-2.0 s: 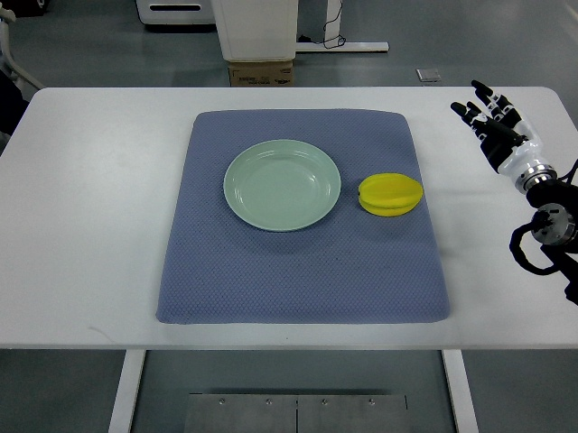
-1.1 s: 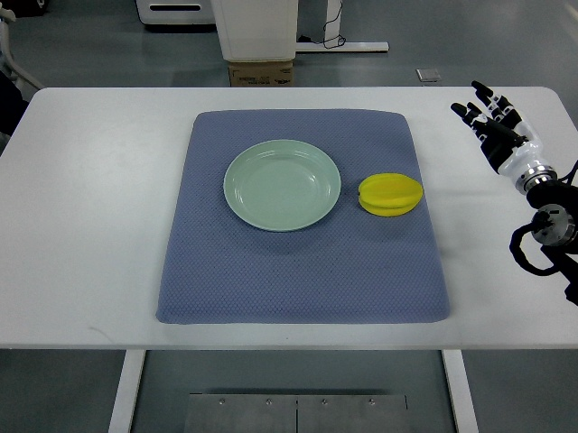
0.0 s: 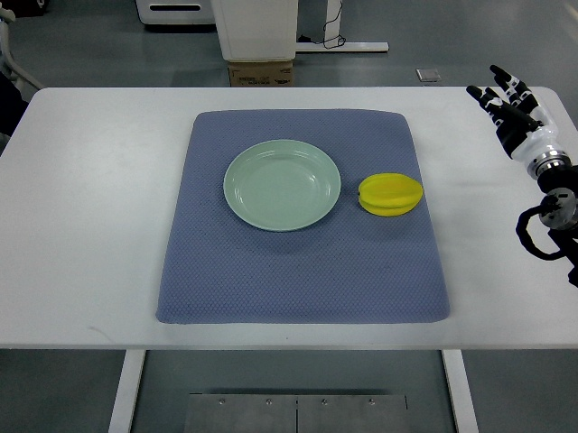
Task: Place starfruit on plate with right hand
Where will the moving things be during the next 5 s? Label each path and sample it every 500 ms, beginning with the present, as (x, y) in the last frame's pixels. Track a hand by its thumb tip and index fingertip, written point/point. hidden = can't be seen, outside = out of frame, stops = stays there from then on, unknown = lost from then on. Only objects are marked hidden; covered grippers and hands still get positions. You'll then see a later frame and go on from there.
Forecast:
black and white robot hand: (468, 88)/(491, 67) (482, 91)/(508, 69) (467, 84)/(491, 60) (437, 62)/(462, 27) (424, 80)/(449, 26) (424, 110)/(446, 52) (423, 132)/(441, 71) (420, 170)/(430, 109) (414, 201)/(413, 142) (399, 218)/(394, 159) (388, 218)/(381, 162)

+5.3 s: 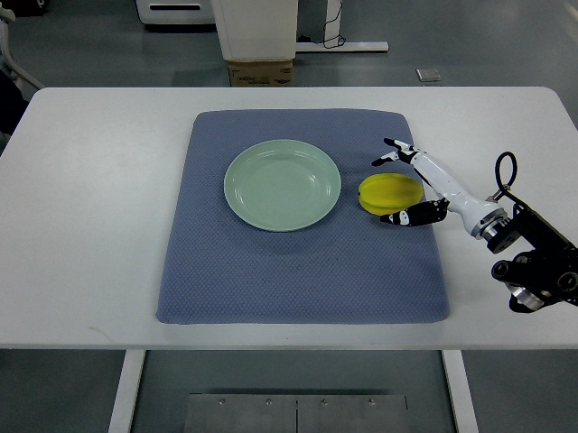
yellow starfruit: (390, 195) (390, 195) (390, 195) (389, 199) (389, 190) (391, 175) (411, 139) (429, 98) (397, 93) (328, 114) (293, 141)
black and white robot hand: (381, 218)/(373, 164) (381, 222)/(371, 168) (379, 217)/(369, 171) (376, 213)/(368, 176) (375, 202)/(368, 166) (376, 187)/(371, 151) (394, 151)/(392, 113) (411, 110)/(412, 68) (380, 105)/(380, 62) (312, 125)/(311, 84) (277, 151)/(275, 113)

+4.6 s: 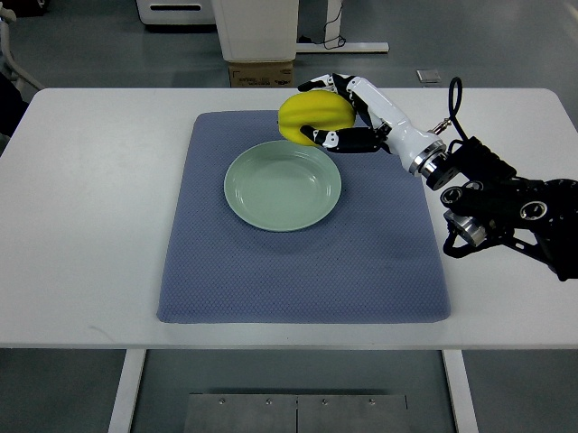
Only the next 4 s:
yellow starfruit: (316, 117) (288, 145) (281, 168) (286, 173) stops
black and white robot hand: (301, 129)/(299, 88) (273, 155)/(271, 118) (266, 180)/(263, 143) (272, 183)/(269, 149) (274, 195)/(270, 150) (271, 180)/(270, 125) (309, 149)/(316, 96) (375, 116)/(391, 70) (433, 96)/(455, 59)

